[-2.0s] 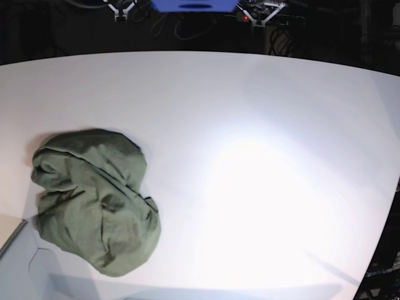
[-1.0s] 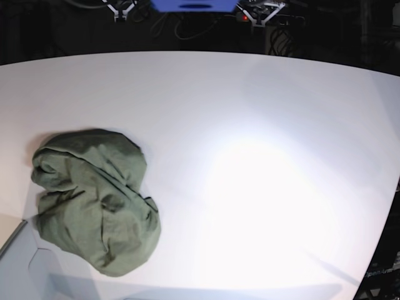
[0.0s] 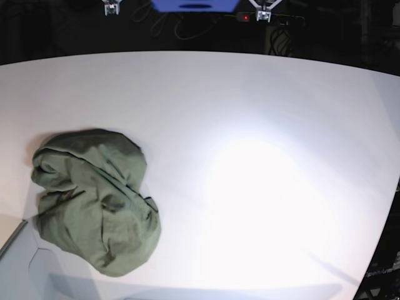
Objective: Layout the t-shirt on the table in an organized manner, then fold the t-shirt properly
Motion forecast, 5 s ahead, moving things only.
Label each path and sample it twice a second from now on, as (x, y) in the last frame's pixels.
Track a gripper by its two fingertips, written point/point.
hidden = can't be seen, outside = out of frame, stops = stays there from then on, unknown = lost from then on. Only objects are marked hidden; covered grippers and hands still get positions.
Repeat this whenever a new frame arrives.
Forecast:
green t-shirt: (95, 200) (95, 200) (95, 200) (95, 200) (95, 200) (95, 200) (95, 200) (96, 200) (120, 183) (143, 166) (143, 166)
robot's left gripper: (255, 3)/(255, 3) (278, 18)/(278, 18) (295, 50)/(295, 50) (282, 76)/(282, 76) (247, 159)/(224, 156) (191, 224)/(171, 220) (176, 214)/(158, 210) (232, 203)/(214, 203) (233, 211)/(215, 211) (219, 186)/(200, 185) (213, 174)/(195, 174)
robot's right gripper: (120, 2)/(120, 2) (100, 12)/(99, 12) (57, 64)/(56, 64) (101, 144)/(91, 145) (112, 151)/(90, 153) (106, 115)/(86, 116) (104, 149)/(82, 150) (140, 167)/(121, 169) (202, 111)/(199, 112) (190, 110)/(186, 111) (192, 109)/(189, 111)

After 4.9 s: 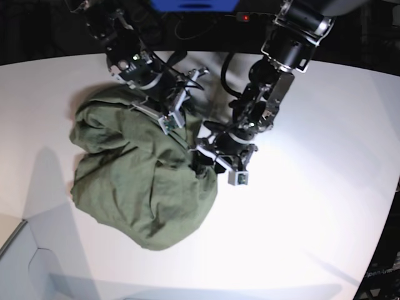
green t-shirt: (143, 166) (154, 171) (196, 190) (233, 191) (242, 190) (243, 189) (239, 187) (224, 202) (219, 230) (210, 247) (205, 270)
robot's left gripper: (214, 172)/(197, 172) (209, 173)/(206, 173) (288, 205)/(286, 206) (312, 201)/(311, 202) (322, 183)/(321, 184) (321, 174)/(319, 175) (322, 174)/(320, 175) (353, 211)/(351, 212) (380, 249)/(378, 250) (371, 298)/(370, 299) outside
robot's right gripper: (192, 112)/(189, 113) (184, 119)/(181, 121) (120, 154)/(119, 154) (120, 154)/(119, 154) (182, 152)/(155, 161) (182, 165)/(156, 173) (178, 173)/(177, 173) (106, 270)/(105, 270) outside outside outside

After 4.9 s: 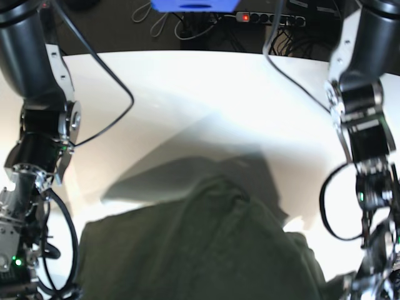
green t-shirt: (203, 262) (209, 291) (216, 247) (223, 203) (226, 176) (225, 176) (225, 176) (244, 170) (267, 164) (284, 158) (289, 156)
robot's left gripper: outside outside (334, 249)/(332, 250) (313, 125)/(311, 126) (320, 130)/(309, 135) (234, 159)/(222, 162) (204, 139)/(204, 139) (336, 148)/(336, 148) (260, 151)/(260, 151) (306, 120)/(306, 120) (324, 122)/(324, 122)
robot's right gripper: outside outside (71, 244)/(70, 244) (95, 164)/(94, 164) (76, 152)/(57, 152) (74, 148)/(56, 148) (51, 156)/(33, 154) (58, 155)/(40, 153) (74, 159)/(55, 159) (81, 164)/(62, 164) (215, 181)/(200, 193)

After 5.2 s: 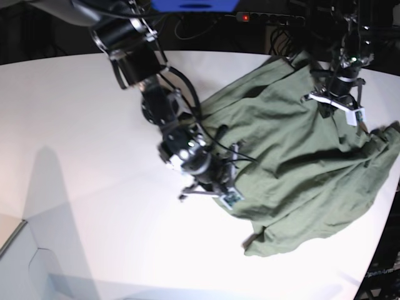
green t-shirt: (289, 156) (292, 157) (267, 161) (249, 158) (250, 157) (234, 159) (213, 160) (209, 162) (235, 168) (245, 170) (245, 170)
robot's left gripper: (323, 118)/(323, 118) (320, 128)/(320, 128) (302, 189)/(302, 190) (293, 199)/(293, 199) (275, 137)/(275, 137) (355, 175)/(355, 175) (294, 198)/(294, 198) (227, 130)/(227, 130) (336, 166)/(336, 166) (328, 173)/(328, 173) (346, 112)/(344, 113)
robot's right gripper: (230, 189)/(229, 189) (199, 166)/(199, 166) (204, 95)/(203, 95) (177, 135)/(177, 136) (170, 207)/(169, 208) (145, 194)/(145, 194) (91, 210)/(91, 210) (87, 207)/(87, 207) (93, 174)/(93, 174) (140, 147)/(139, 147) (180, 117)/(165, 127)

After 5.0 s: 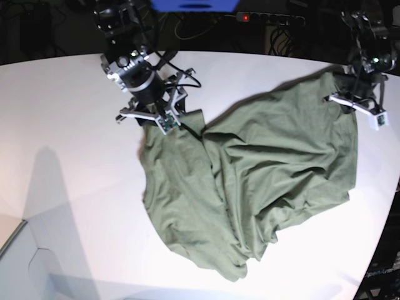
green t-shirt: (245, 170) (245, 170) (246, 170) (249, 169) (249, 169) (248, 172) (244, 190) (238, 199) (217, 233) (195, 283) (196, 259)
robot's left gripper: (346, 112)/(344, 113) (353, 86)/(335, 93) (348, 73)/(331, 80) (343, 81)/(340, 83) (338, 90)/(337, 90) (357, 103)/(357, 103) (387, 160)/(387, 160) outside (340, 283)/(340, 283) outside (326, 279)/(325, 279)
robot's right gripper: (180, 117)/(165, 127) (193, 111)/(176, 123) (198, 109)/(181, 121) (207, 96)/(191, 109) (213, 109)/(197, 122) (206, 119)/(204, 120) (177, 173)/(176, 174) (107, 237)/(105, 238) (73, 293)/(71, 293) outside (64, 265)/(62, 265)

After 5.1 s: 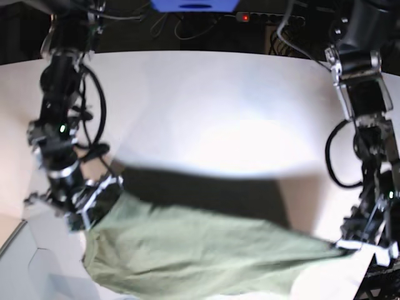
green t-shirt: (197, 250) (205, 207) (206, 198) (209, 191) (215, 183) (213, 179) (212, 178) (212, 178) (213, 176) (214, 165) (214, 165)
robot's left gripper: (344, 257)/(343, 258) (338, 135)/(338, 135) (352, 136)/(352, 136) (349, 145)/(348, 145) (376, 152)/(375, 152) (364, 113)/(364, 113) (363, 110)/(361, 112) (394, 134)/(391, 138) (371, 170)/(368, 174) (369, 189)/(366, 194) (332, 200)/(328, 204)
robot's right gripper: (82, 233)/(80, 234) (108, 150)/(106, 150) (97, 126)/(96, 126) (99, 103)/(98, 103) (104, 96)/(102, 97) (106, 94)/(104, 95) (112, 91)/(93, 99) (85, 115)/(66, 120) (103, 111)/(85, 116) (122, 60)/(106, 73) (106, 116)/(88, 125)

